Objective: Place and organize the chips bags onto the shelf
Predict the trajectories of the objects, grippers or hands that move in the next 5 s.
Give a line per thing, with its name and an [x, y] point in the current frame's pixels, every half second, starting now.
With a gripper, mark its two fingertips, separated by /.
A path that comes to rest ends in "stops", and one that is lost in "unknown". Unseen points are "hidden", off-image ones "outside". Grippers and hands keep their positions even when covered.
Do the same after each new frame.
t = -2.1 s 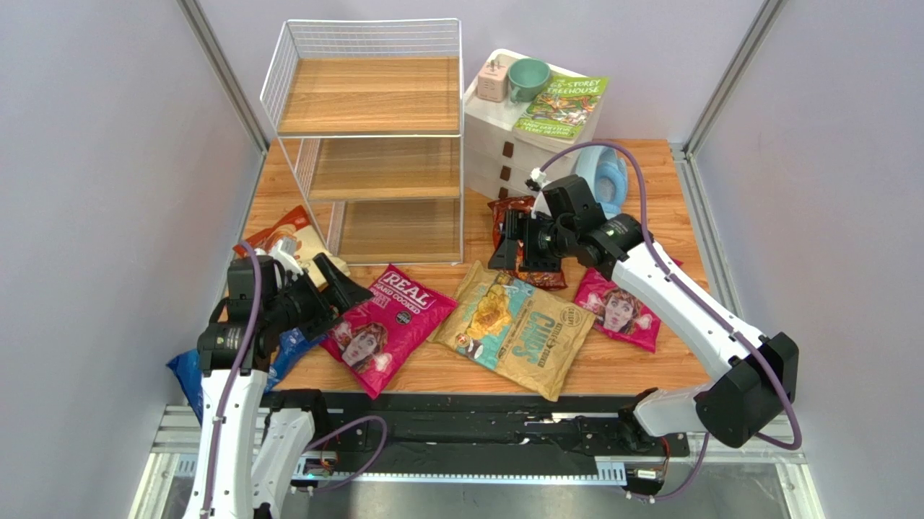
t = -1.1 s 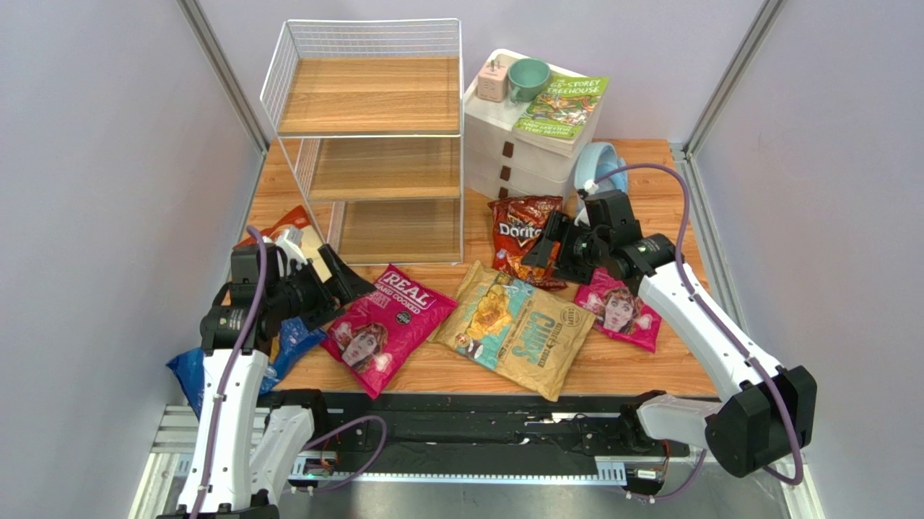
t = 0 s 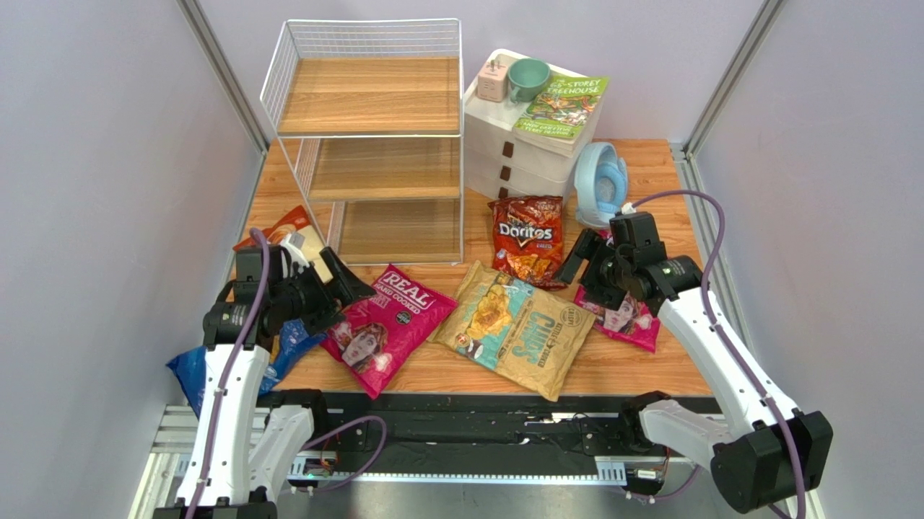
left gripper: [375, 291]/[345, 317] [371, 301]/[341, 327] [371, 296]/[342, 322] [372, 296]/[343, 321] [378, 301]/[350, 326] [386, 309]/[358, 332] [393, 315]/[364, 334] [408, 318]/[379, 330] [434, 316]/[404, 322] [502, 296]/[476, 299] [561, 299]/[535, 305]
right gripper: [556, 280]/[586, 298] [526, 275]/[559, 288] [532, 273]/[564, 287] [578, 262]/[608, 285] [636, 250]/[662, 290] [659, 250]/[681, 296] [649, 266]/[672, 305] [640, 284]/[656, 309] [642, 292]/[644, 302] [647, 285]/[648, 292] [649, 276]/[650, 283]

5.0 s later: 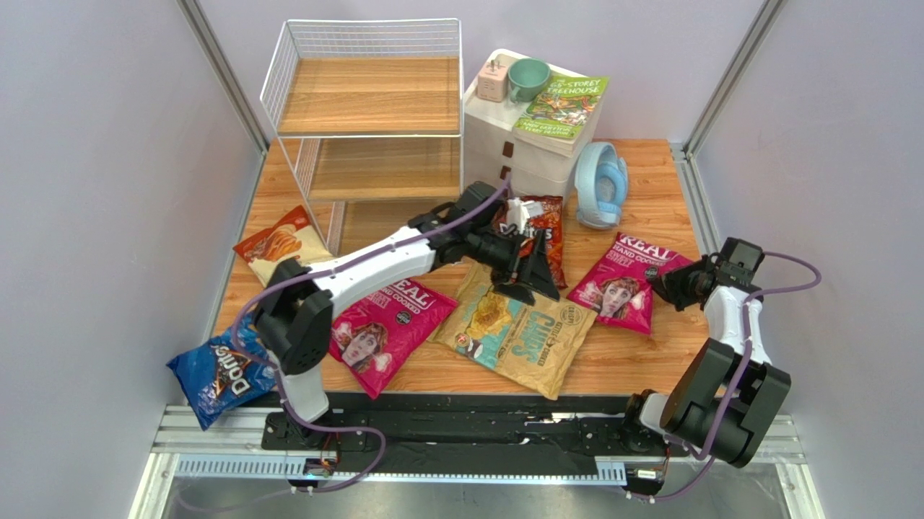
pink REAL chips bag: [630, 281] [635, 280] [640, 274] [642, 279] [638, 285] [638, 289] [636, 295] [636, 296] [638, 297] [636, 300] [632, 304]
left gripper: [559, 298]/[533, 304] [584, 309]/[557, 316] [594, 305]/[565, 315] [600, 301]/[573, 315] [606, 297]/[577, 316] [608, 292]/[579, 312] [609, 291]/[580, 315] [618, 292]/[589, 317] [621, 291]/[593, 318] [621, 293]/[596, 314] [616, 296]/[600, 309]
right gripper: [648, 277]/[650, 284] [652, 271]/[654, 277] [662, 261]/[663, 266] [656, 268]/[657, 274] [652, 275]/[652, 282] [654, 279]/[652, 285] [652, 288]/[649, 294] [652, 288]/[649, 294] [654, 286]/[651, 291] [651, 292]/[648, 298] [646, 299]/[642, 304]

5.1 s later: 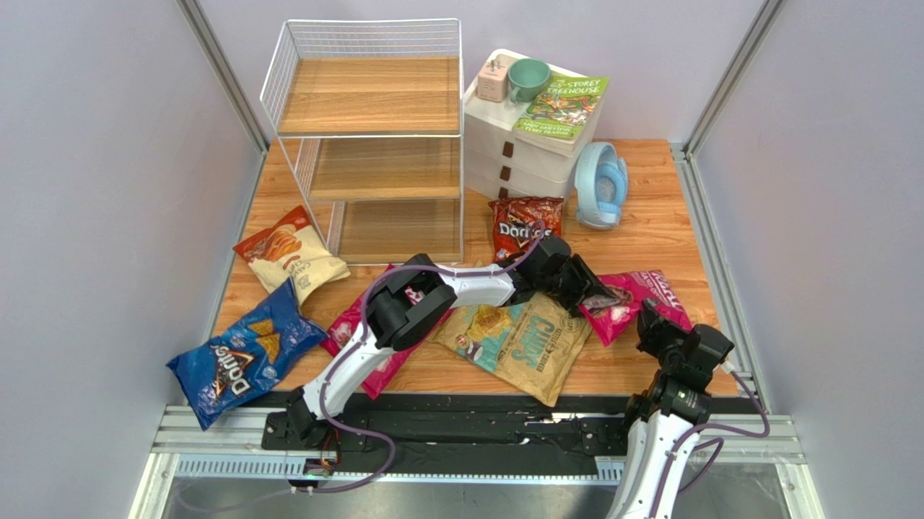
pink REAL chips bag: [631, 304] [622, 304] [609, 302] [594, 299] [543, 290] [455, 260] [399, 242] [371, 238] [358, 222] [347, 193] [350, 176]
left gripper: [615, 297]/[601, 308] [606, 298]/[603, 303] [598, 288]/[594, 292] [588, 274]/[582, 277] [548, 267]/[542, 269] [451, 236]/[448, 242] [392, 218]/[390, 224] [363, 213]/[361, 218] [346, 196]/[344, 202] [329, 171]/[329, 177] [336, 169]/[336, 176]
right gripper: [645, 300]/[641, 306] [644, 301]/[625, 324] [652, 278]/[635, 308] [658, 253]/[646, 289] [651, 262]/[644, 298] [649, 249]/[642, 284] [633, 229]/[630, 265] [608, 224]/[607, 259] [594, 219]/[595, 250] [588, 206]/[592, 235] [584, 202]/[588, 232]

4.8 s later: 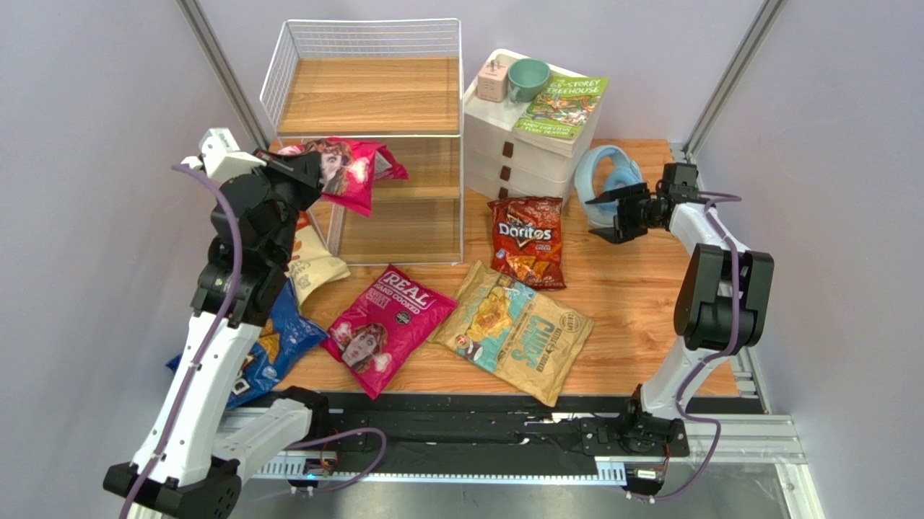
pink REAL chips bag: [341, 170] [362, 184] [360, 182] [365, 173] [367, 162] [367, 161] [367, 163] [364, 166] [361, 169] stops
left gripper: [322, 154]/[322, 161] [356, 190]/[356, 197] [355, 190]/[357, 198] [361, 182]/[362, 189] [368, 172]/[369, 179] [361, 155]/[378, 176] [344, 156]/[368, 180] [339, 172]/[361, 195] [335, 182]/[357, 205] [327, 187]/[346, 212] [358, 229]/[355, 252]
right gripper: [585, 202]/[589, 231] [583, 202]/[586, 234] [576, 207]/[581, 242] [579, 181]/[582, 217] [583, 197]/[586, 233] [583, 203]/[586, 239] [581, 210]/[586, 246] [580, 212]/[586, 248] [580, 215]/[585, 251] [582, 219]/[588, 254] [566, 245]/[582, 272]

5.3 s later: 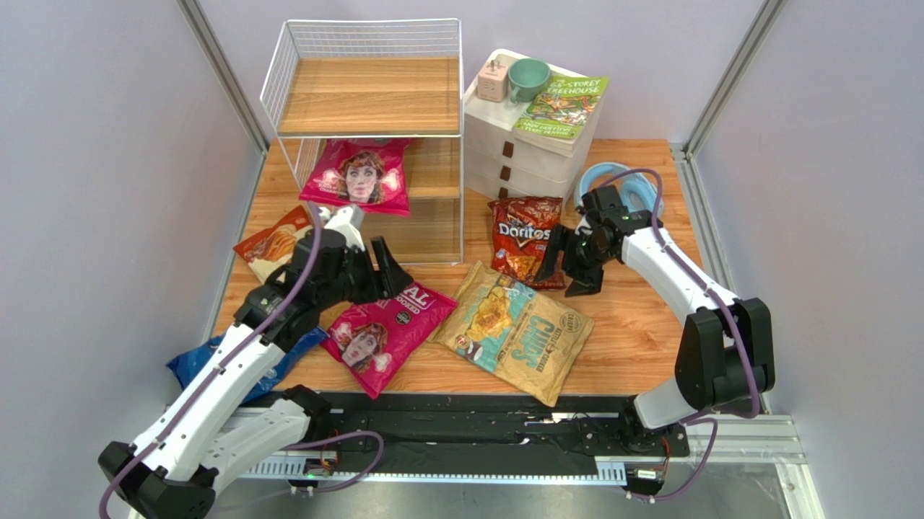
tan and teal chips bag: [514, 334] [514, 334] [514, 334] [515, 335] [515, 342] [514, 351] [516, 360] [521, 360] [521, 359] [517, 357] [511, 349]
left gripper: [413, 280]/[385, 298] [435, 323]/[404, 329] [441, 334]/[410, 337] [446, 356]/[415, 356] [463, 365]/[432, 367] [474, 363]/[444, 369] [480, 364]/[451, 370] [494, 357]/[463, 356] [499, 351]/[467, 346] [494, 349]/[465, 343] [485, 341]/[458, 333]
right gripper: [539, 278]/[566, 296] [527, 298]/[561, 299] [521, 297]/[551, 291] [512, 303]/[543, 294] [513, 313]/[542, 305] [515, 323]/[541, 317] [520, 333]/[543, 329] [526, 342]/[554, 341] [530, 350]/[564, 353] [529, 346]/[557, 348] [531, 336]/[546, 337]

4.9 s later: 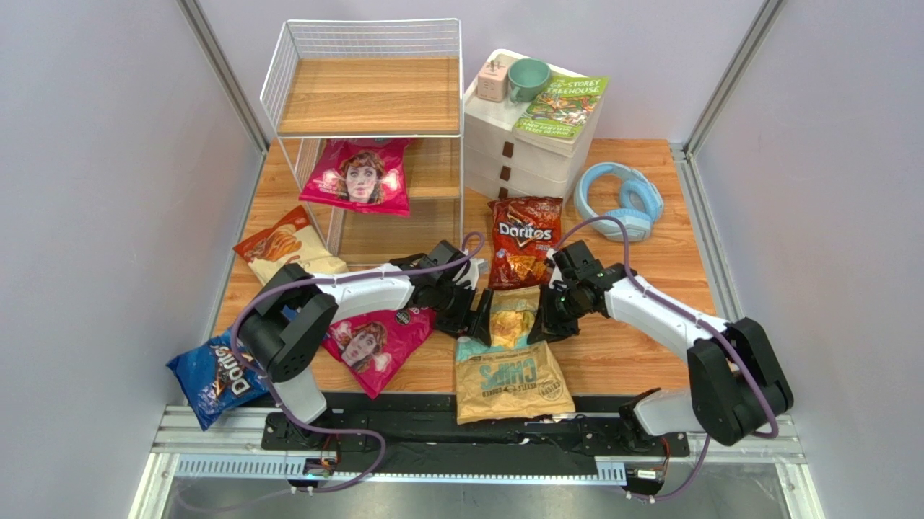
tan and teal chips bag: [510, 355] [515, 335] [528, 322] [536, 309] [541, 299] stops
left gripper: [489, 346]/[462, 337] [475, 329]/[446, 322] [474, 339]/[443, 338] [477, 339]/[447, 341] [480, 338]/[449, 344] [483, 328]/[451, 344] [496, 304]/[468, 327] [520, 299]/[490, 321] [527, 284]/[495, 304] [533, 284]/[510, 293] [533, 287]/[527, 291]
right gripper: [527, 342]/[546, 342] [541, 320]/[547, 325] [554, 314]/[558, 319] [555, 300]/[559, 304] [565, 295]/[568, 301] [567, 310]/[570, 314] stops

